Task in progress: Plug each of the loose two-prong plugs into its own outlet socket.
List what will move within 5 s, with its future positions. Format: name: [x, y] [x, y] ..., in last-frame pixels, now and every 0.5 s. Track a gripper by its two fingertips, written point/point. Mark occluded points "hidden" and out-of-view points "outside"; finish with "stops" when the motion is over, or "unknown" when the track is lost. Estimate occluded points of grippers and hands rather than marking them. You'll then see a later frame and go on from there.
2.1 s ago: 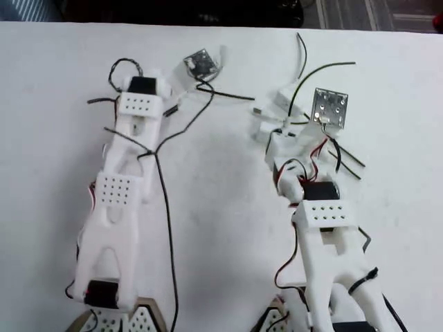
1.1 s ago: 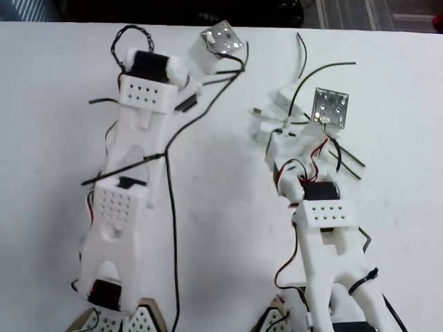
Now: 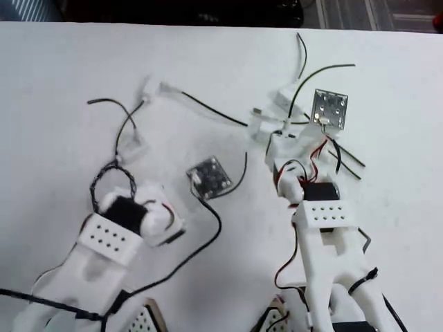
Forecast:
white outlet socket with black cord: [179, 216] [180, 232] [171, 221] [172, 222] [173, 222] [174, 214] [182, 216] [189, 219] [191, 218] [194, 218] [195, 218]
white two-prong plug with black cord: [286, 131] [286, 131] [286, 131] [286, 131] [286, 131] [286, 131] [286, 131] [258, 153] [225, 178] [200, 195] [183, 206]
left gripper: [177, 230]/[168, 215] [201, 246]/[165, 216] [173, 217]/[141, 196] [177, 237]/[159, 213] [176, 233]/[165, 216] [182, 222]/[171, 208] [195, 212]/[170, 194] [177, 203]/[140, 188] [154, 201]/[115, 192] [143, 203]/[106, 197] [144, 197]/[106, 192]
right gripper: [278, 132]/[293, 136] [278, 132]/[293, 136] [278, 132]/[293, 136] [278, 132]/[293, 136] [278, 132]/[293, 136] [278, 132]/[293, 136] [278, 132]/[293, 136] [250, 153]/[266, 152] [218, 178]/[233, 173] [194, 196]/[208, 189] [177, 208]/[191, 200]

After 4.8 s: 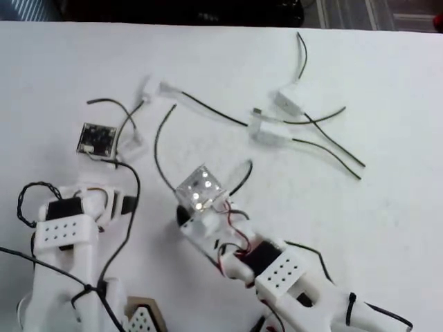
white two-prong plug with black cord: [185, 205] [180, 206] [180, 208] [186, 213] [186, 216] [182, 217] hidden hidden hidden hidden hidden
left gripper: [137, 205]/[101, 199] [154, 185]/[114, 181] [162, 174]/[120, 171] [160, 176]/[116, 172] [148, 176]/[106, 174] [144, 175]/[104, 174] [138, 174]/[98, 175] stops
right gripper: [179, 207]/[193, 199] [174, 209]/[188, 201] [173, 211]/[187, 203] [177, 214]/[192, 206] [178, 219]/[193, 211] [175, 219]/[190, 211] [178, 222]/[192, 214] [178, 212]/[193, 203] [185, 212]/[199, 203] [184, 206]/[198, 197] [182, 197]/[196, 189]

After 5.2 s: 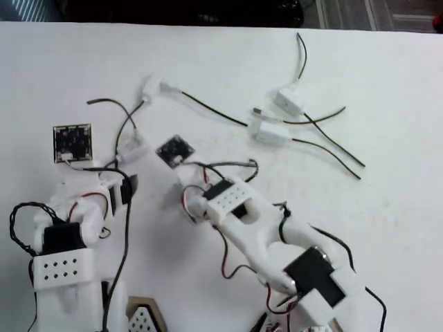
white outlet socket with black cord: [273, 133] [273, 133] hidden [273, 133] [273, 133] [270, 132] [238, 131] [206, 156] [206, 184] hidden hidden
right gripper: [181, 194]/[195, 185] [176, 154]/[192, 144] [227, 138]/[248, 131] [257, 142]/[280, 134] [262, 142]/[282, 129] [260, 142]/[275, 125] [230, 140]/[248, 128] [195, 163]/[215, 155] [193, 189]/[216, 180] [190, 184]/[219, 175] [206, 178]/[235, 171]

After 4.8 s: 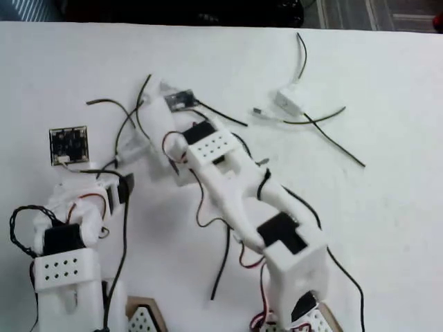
white two-prong plug with black cord: [267, 116] hidden hidden hidden hidden [267, 116] [267, 116] [269, 114] [269, 114] [266, 119] [274, 154]
right gripper: [188, 181]/[221, 172] [232, 174]/[255, 170] [228, 165]/[253, 160] [253, 131]/[278, 133] [261, 126]/[281, 132] [267, 121]/[283, 131] [267, 118]/[281, 128] [268, 117]/[281, 126] [269, 114]/[281, 123] [264, 118]/[279, 125] [270, 145]/[287, 145]

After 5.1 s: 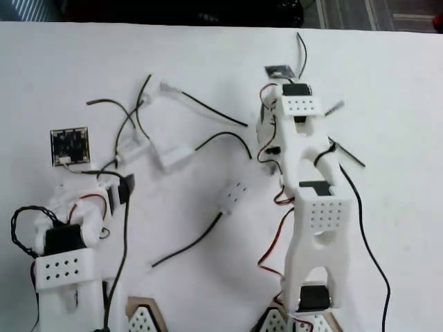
white two-prong plug with black cord: [276, 163] [282, 175] [283, 177] [282, 175] [278, 173] [267, 176] [253, 181] [239, 187] [216, 205] [214, 213] [228, 202]
left gripper: [134, 177]/[96, 177] [134, 177]/[96, 177] [134, 177]/[96, 177] [134, 177]/[96, 177] [134, 177]/[96, 177] [135, 176]/[96, 176] [136, 173]/[97, 175] [136, 171]/[98, 173] [177, 161]/[128, 154] [210, 194]/[163, 169] [165, 178]/[116, 169]
right gripper: [272, 151]/[289, 150] [277, 154]/[296, 152] [278, 170]/[295, 168] [278, 173]/[292, 172] [273, 172]/[285, 171] [261, 175]/[274, 173] [246, 182]/[261, 177] [232, 188]/[247, 182] [208, 214]/[224, 205] [206, 217]/[221, 209] [221, 205]/[235, 197]

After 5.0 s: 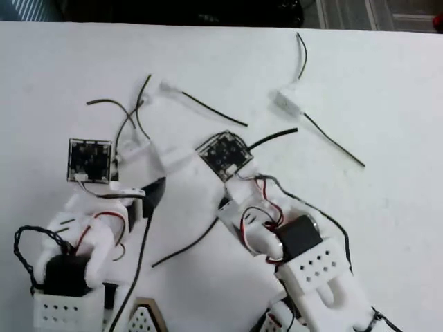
white outlet socket with black cord: hidden hidden hidden [233, 196] [233, 196] [220, 194] [220, 195] [219, 197] [219, 199] [222, 197] [226, 195]
white two-prong plug with black cord: [228, 202] [251, 184] [274, 167] [289, 154] [289, 155] [290, 156] [271, 166] [252, 175] [233, 185] stops
left gripper: [165, 178]/[116, 169] [186, 192]/[140, 176] [208, 206]/[164, 182] [230, 213]/[197, 185] [242, 212]/[213, 185] [227, 206]/[214, 190] [201, 207]/[184, 194] [175, 207]/[154, 198] [150, 207]/[125, 202] [150, 210]/[126, 204] [150, 212]/[126, 207]
right gripper: [221, 205]/[235, 197] [243, 185]/[258, 181] [266, 166]/[281, 164] [281, 152]/[297, 153] [281, 153]/[297, 154] [282, 154]/[298, 154] [263, 164]/[279, 163] [244, 175]/[259, 171] [225, 185]/[240, 180] [227, 187]/[242, 182] [229, 189]/[243, 184]

